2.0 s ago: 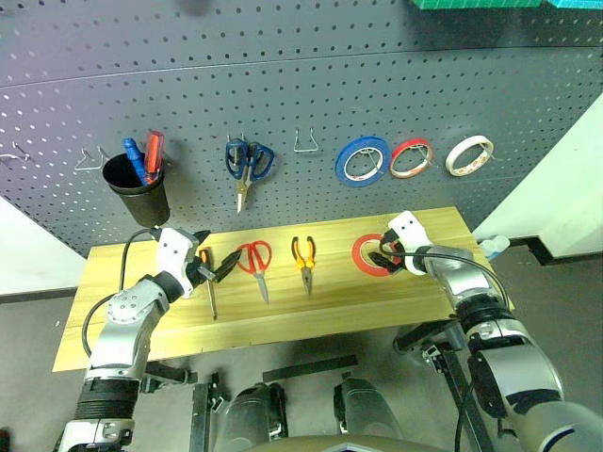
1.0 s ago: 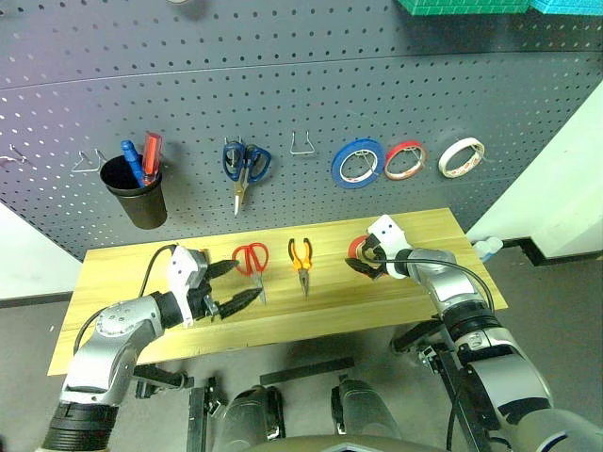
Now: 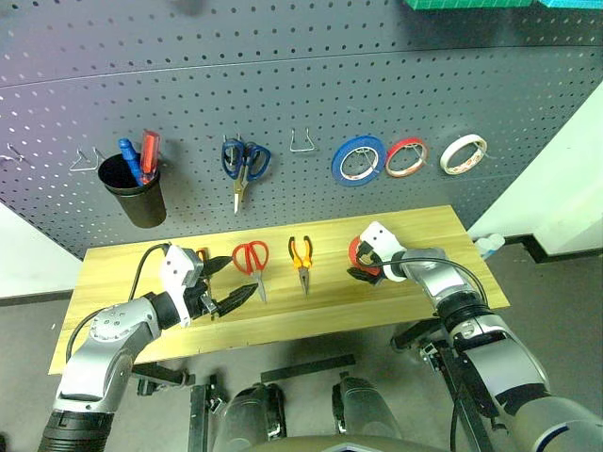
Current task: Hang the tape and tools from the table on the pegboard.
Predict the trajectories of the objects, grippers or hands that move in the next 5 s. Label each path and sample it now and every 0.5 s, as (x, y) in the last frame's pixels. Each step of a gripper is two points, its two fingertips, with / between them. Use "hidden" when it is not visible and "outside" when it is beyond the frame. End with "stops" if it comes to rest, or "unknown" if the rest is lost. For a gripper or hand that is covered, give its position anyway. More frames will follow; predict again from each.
large red tape roll: (370, 254) (373, 250) (374, 248) (372, 249) (370, 248) (373, 250) (398, 236) (411, 229) (430, 198) (399, 174) (378, 169)
orange and black pliers: (301, 261) (303, 257) (302, 255) (302, 254) (301, 254) (303, 254) (301, 255) (298, 260) (280, 266) (273, 267) (279, 266)
left gripper: (233, 258)/(258, 283) (234, 263)/(259, 289) (234, 264)/(260, 290) (233, 263)/(259, 288) (232, 260)/(259, 285) (232, 255)/(259, 280) (228, 235)/(253, 260) (227, 224)/(253, 248) (236, 217)/(260, 241) (238, 216)/(262, 240) (235, 225)/(260, 250)
right gripper: (347, 270)/(362, 247) (351, 278)/(365, 254) (352, 273)/(365, 250) (360, 266)/(364, 257) (358, 265)/(363, 257) (360, 266)/(366, 259) (381, 249)/(387, 243) (392, 240)/(399, 235) (406, 213)/(415, 207) (378, 192)/(387, 186) (359, 186)/(367, 181)

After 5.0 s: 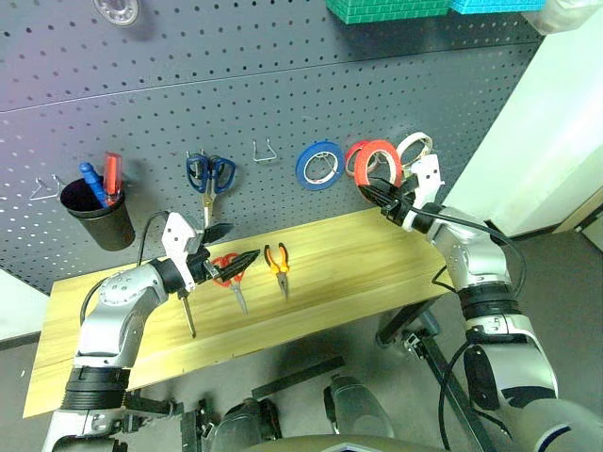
large red tape roll: (378, 169) (375, 169) (383, 171) (392, 174) (397, 175) (398, 174) (411, 172) (415, 175) (407, 174) (414, 173) (417, 173)
orange and black pliers: (279, 266) (288, 266) (291, 266) (294, 266) (299, 266) (297, 266) (299, 266) stops
left gripper: (235, 225)/(260, 250) (227, 233)/(254, 258) (226, 234)/(254, 259) (225, 235)/(254, 259) (224, 236)/(253, 260) (222, 242)/(251, 267) (200, 256)/(231, 279) (197, 258)/(228, 281) (199, 256)/(231, 278) (199, 257)/(231, 279) (192, 262)/(225, 284)
right gripper: (359, 186)/(367, 181) (355, 186)/(364, 181) (356, 190)/(371, 180) (356, 194)/(378, 180) (354, 202)/(383, 185) (342, 230)/(365, 211) (328, 243)/(348, 223) (318, 241)/(339, 222) (319, 240)/(340, 221) (316, 243)/(336, 224) (307, 250)/(327, 229)

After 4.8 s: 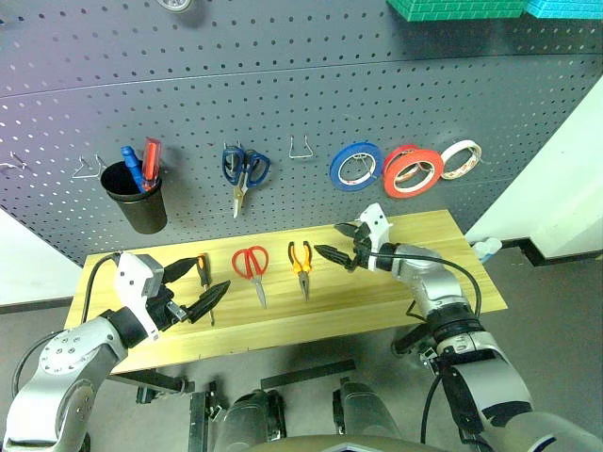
large red tape roll: (414, 173) (421, 172) (423, 170) (421, 167) (423, 166) (429, 164) (430, 161) (430, 158) (436, 153) (442, 151) (447, 151)
orange and black pliers: (301, 266) (304, 264) (305, 263) (305, 260) (305, 258) (305, 257) (305, 255) (305, 253) (307, 249) stops
left gripper: (199, 258)/(231, 281) (182, 267)/(216, 289) (176, 270)/(211, 290) (177, 271)/(212, 293) (178, 273)/(213, 296) (178, 274)/(213, 296) (178, 275)/(214, 297) (179, 276)/(216, 298) (182, 277)/(220, 299) (184, 277)/(221, 299) (179, 279)/(219, 301)
right gripper: (314, 247)/(334, 226) (298, 255)/(316, 234) (285, 262)/(301, 238) (284, 261)/(299, 238) (288, 260)/(304, 239) (291, 259)/(310, 241) (290, 257)/(311, 241) (289, 256)/(311, 242) (292, 253)/(312, 243) (294, 252)/(313, 243) (298, 251)/(311, 245)

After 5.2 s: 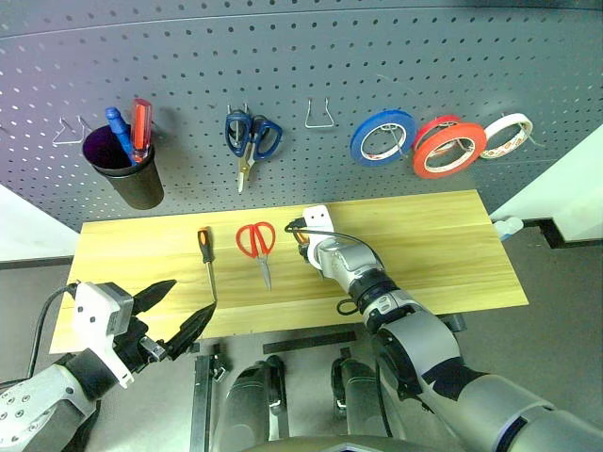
large red tape roll: (449, 151) (450, 150) (453, 149) (447, 149) (447, 151) (446, 152) (431, 156) (420, 160) (414, 167) stops
orange and black pliers: (308, 245) (306, 244) (303, 243) (320, 245) (332, 237) (341, 227) (341, 202) (334, 164) (321, 127) (298, 112) (305, 90)
left gripper: (176, 281)/(217, 302) (174, 279)/(216, 301) (180, 272)/(219, 295) (182, 265)/(219, 287) (182, 256)/(218, 279) (183, 247)/(218, 270) (187, 238)/(221, 261) (188, 230)/(222, 253) (187, 232)/(221, 255) (187, 234)/(222, 258) (191, 244)/(224, 269)
right gripper: (301, 251)/(310, 246) (300, 250)/(309, 245) (298, 250)/(307, 244) (314, 251)/(323, 246) (323, 243)/(335, 238) (331, 234)/(345, 228) (330, 209)/(347, 203) (322, 174)/(340, 167) (309, 138)/(330, 131) (284, 122)/(307, 116) (290, 97)/(314, 92)

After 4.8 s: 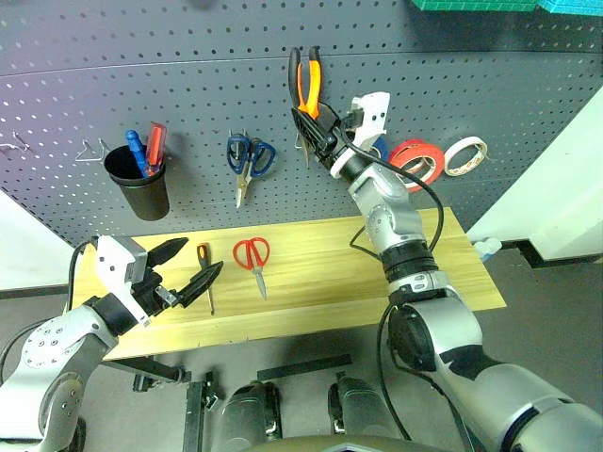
large red tape roll: (415, 169) (410, 169) (413, 169) (416, 168) (416, 168) (418, 167) (418, 166) (418, 165) (422, 164) (428, 162) (431, 159)
orange and black pliers: (305, 100) (304, 74) stops
left gripper: (188, 238)/(223, 262) (196, 253)/(226, 280) (187, 252)/(218, 281) (187, 251)/(219, 280) (185, 257)/(218, 286) (184, 248)/(219, 279) (172, 242)/(208, 276) (166, 248)/(202, 282) (164, 252)/(201, 286) (159, 254)/(197, 289) (156, 255)/(194, 290)
right gripper: (292, 108)/(315, 103) (287, 80)/(312, 76) (285, 76)/(311, 74) (293, 79)/(319, 76) (292, 78)/(319, 76) (290, 80)/(317, 77) (291, 77)/(319, 74) (291, 74)/(321, 70) (288, 76)/(318, 70) (287, 78)/(317, 71) (290, 81)/(320, 73)

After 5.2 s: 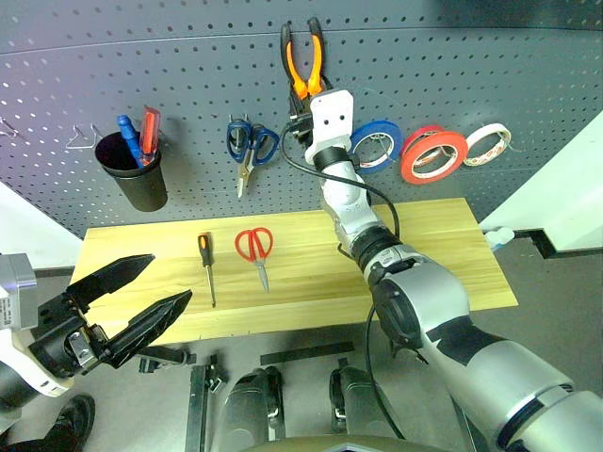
orange and black pliers: (306, 80) (309, 106) (314, 110) (316, 107) (319, 107) (319, 106) (315, 106) (311, 107) stops
left gripper: (154, 255)/(192, 291) (154, 255)/(192, 291) (154, 254)/(192, 288) (155, 252)/(193, 287) (157, 248)/(194, 284) (162, 245)/(198, 279) (171, 241)/(205, 270) (173, 248)/(208, 271) (182, 257)/(219, 272) (200, 253)/(239, 263) (227, 247)/(269, 248)
right gripper: (290, 85)/(321, 76) (288, 108)/(325, 97) (285, 109)/(334, 94) (293, 85)/(345, 68) (306, 58)/(365, 44) (326, 85)/(380, 72) (330, 177)/(365, 154) (350, 215)/(364, 187) (378, 235)/(379, 198) (374, 254)/(373, 209) (368, 251)/(368, 208)

